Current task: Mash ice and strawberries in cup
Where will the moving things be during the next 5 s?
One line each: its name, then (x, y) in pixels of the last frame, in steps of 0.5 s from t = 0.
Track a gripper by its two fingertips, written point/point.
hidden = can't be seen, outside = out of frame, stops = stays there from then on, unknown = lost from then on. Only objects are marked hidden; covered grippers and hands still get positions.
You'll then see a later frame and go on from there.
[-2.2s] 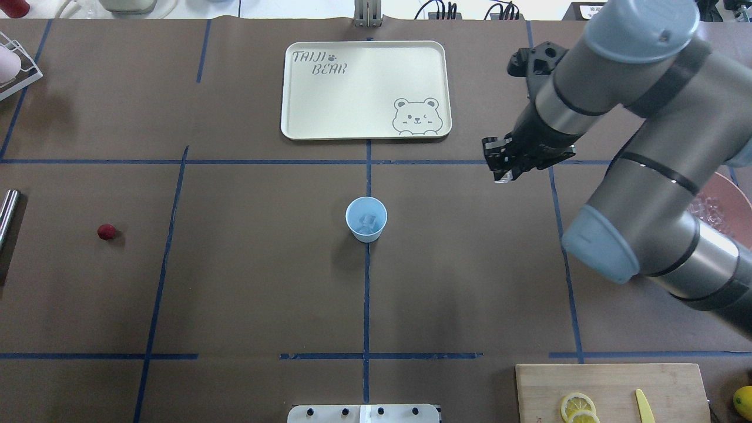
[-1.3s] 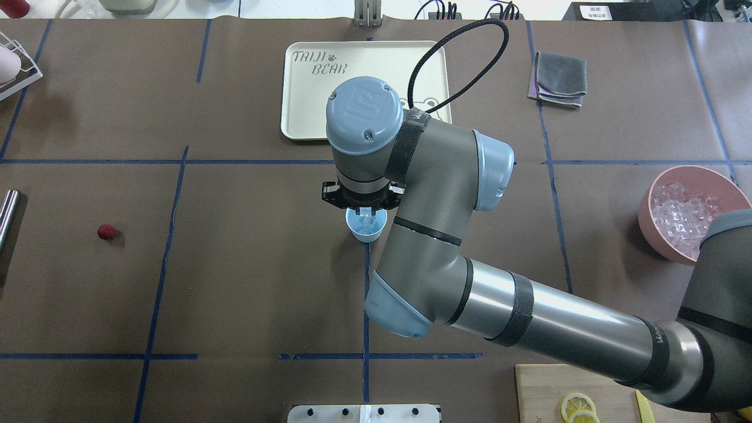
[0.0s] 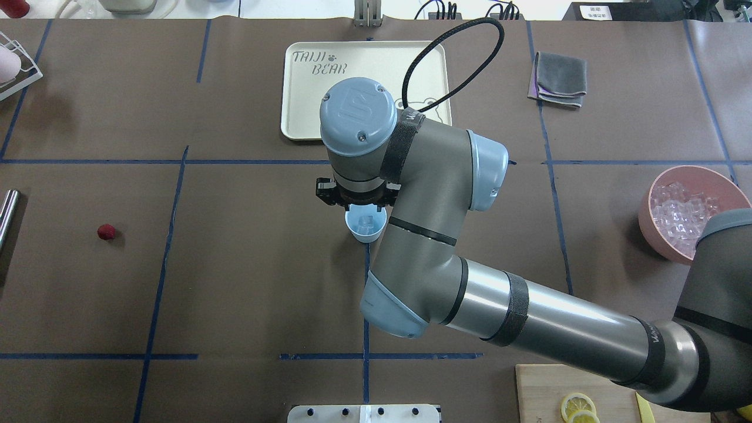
red strawberry: (107, 233) (107, 233) (107, 233) (107, 233) (107, 233) hidden hidden hidden hidden hidden (211, 195)
robot's left gripper: outside outside outside/(20, 165) (52, 209)/(100, 203) (82, 232)/(128, 226) (91, 233)/(135, 228) (91, 233)/(130, 229) (95, 232)/(124, 229) (101, 229)/(116, 227) (108, 215)/(125, 213) (207, 193)/(224, 189)
robot's right gripper: (351, 206)/(376, 206) (341, 195)/(390, 196) (379, 163)/(430, 165) (455, 144)/(505, 139) (502, 138)/(552, 131) (508, 137)/(559, 130) (509, 135)/(560, 129) (508, 135)/(560, 128) (508, 134)/(559, 128) (526, 135)/(578, 129) (601, 133)/(653, 122)

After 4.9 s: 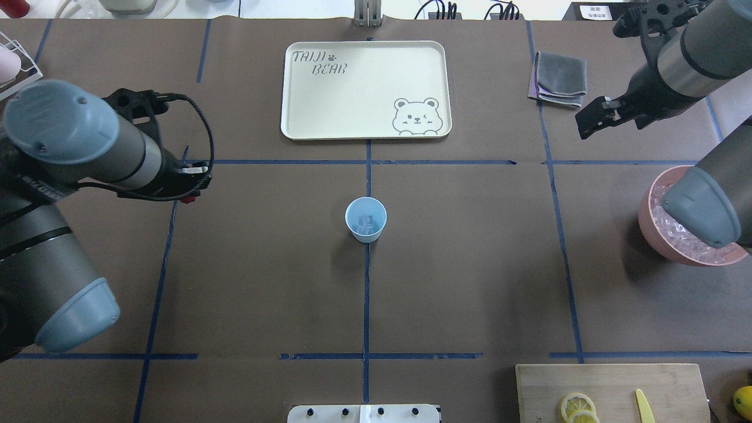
red strawberry: (187, 196) (295, 202) (341, 207) (354, 207) (360, 213) (358, 221) stops
robot's left gripper: (186, 194)/(204, 191) (298, 204)/(315, 199) (346, 210)/(362, 205) (355, 209)/(371, 204) (350, 209)/(373, 203) (333, 207)/(381, 196) (237, 177)/(287, 175) (111, 151)/(163, 157) outside/(25, 166) outside/(2, 184) outside/(5, 184)
robot's right gripper: (586, 133)/(638, 124) (659, 132)/(710, 121) (724, 133)/outside outside outside outside outside outside outside stops

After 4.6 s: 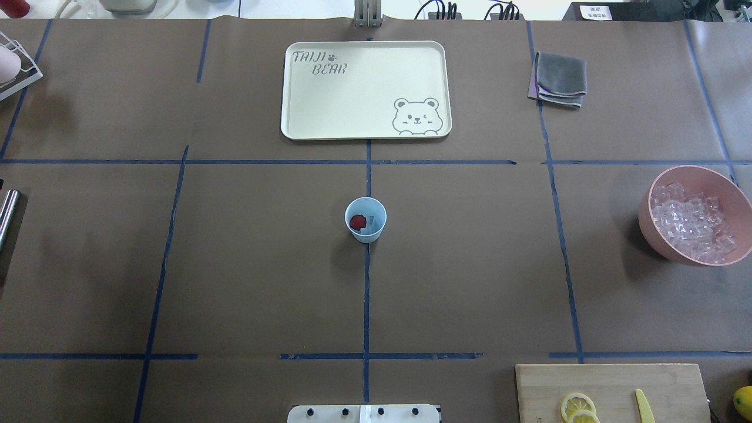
steel muddler with black tip: (1, 236) (1, 236) (1, 236) (1, 236) (1, 236) (1, 236) (1, 232) (1, 221) (32, 168) (63, 114) (97, 69)
robot's left gripper: outside/(2, 185) outside/(6, 186) outside/(25, 202) outside/(33, 211) outside/(30, 215) outside/(28, 216) (3, 218)/(21, 218) (6, 199)/(19, 198) (17, 134)/(30, 136) (56, 77)/(72, 80) (87, 41)/(104, 42)

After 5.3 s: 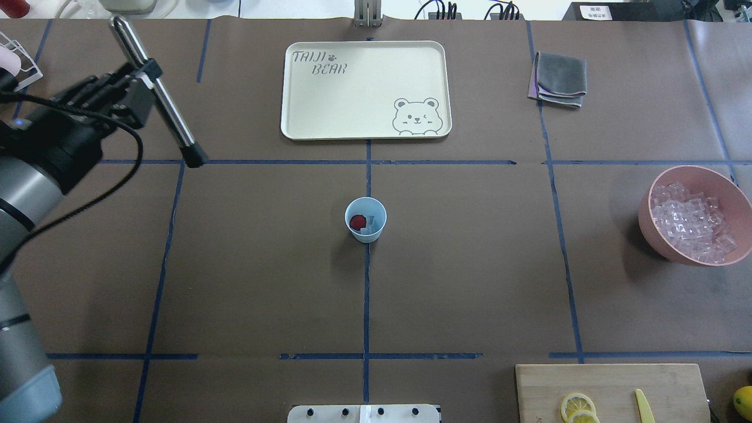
steel muddler with black tip: (157, 90) (248, 154) (280, 155) (303, 146) (325, 139) (333, 142) (341, 145) (343, 150) (347, 153) (351, 156) (354, 164)
robot's left gripper: (145, 64)/(161, 65) (243, 130)/(260, 134) (277, 146)/(295, 149) (294, 131)/(311, 134) (317, 117)/(334, 119) (321, 117)/(338, 120) (335, 122)/(351, 126) (335, 129)/(351, 133) (339, 133)/(354, 137) (344, 136)/(360, 140) (347, 144)/(363, 147)

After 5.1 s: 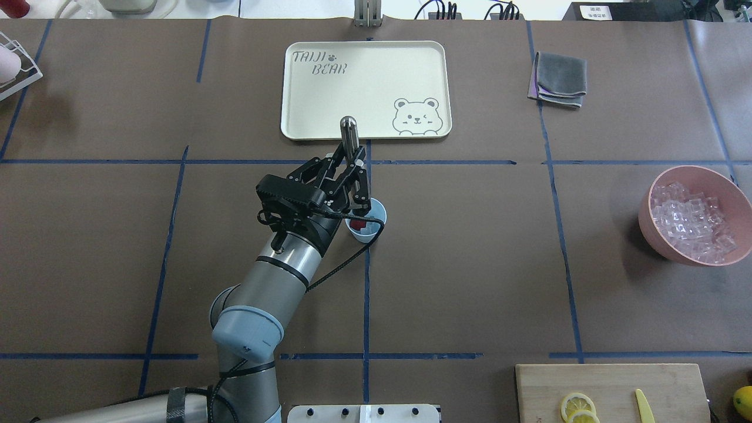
steel muddler with black tip: (355, 166) (362, 174) (363, 177) (363, 179) (363, 177) (364, 170) (364, 162) (348, 149) (319, 130) (289, 112) (229, 132)
robot's left gripper: (348, 146)/(363, 149) (356, 154)/(371, 158) (358, 156)/(373, 160) (357, 158)/(371, 162) (355, 159)/(370, 163) (356, 159)/(370, 162) (356, 146)/(372, 150) (350, 130)/(367, 134) (339, 92)/(357, 97) (278, 83)/(293, 87) (219, 103)/(231, 105)

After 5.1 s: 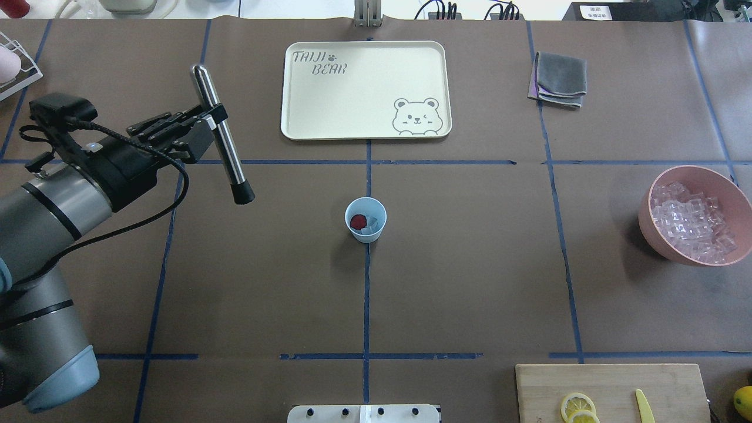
steel muddler with black tip: (222, 134) (141, 154) (61, 175) (12, 209) (0, 228) hidden (0, 229) stops
robot's left gripper: (213, 108)/(225, 110) (148, 135)/(159, 135) (62, 150)/(72, 147) (12, 184)/(24, 180) outside/(11, 205) outside outside/(4, 215) outside/(2, 213) outside/(3, 213) outside/(11, 208) outside/(5, 208)

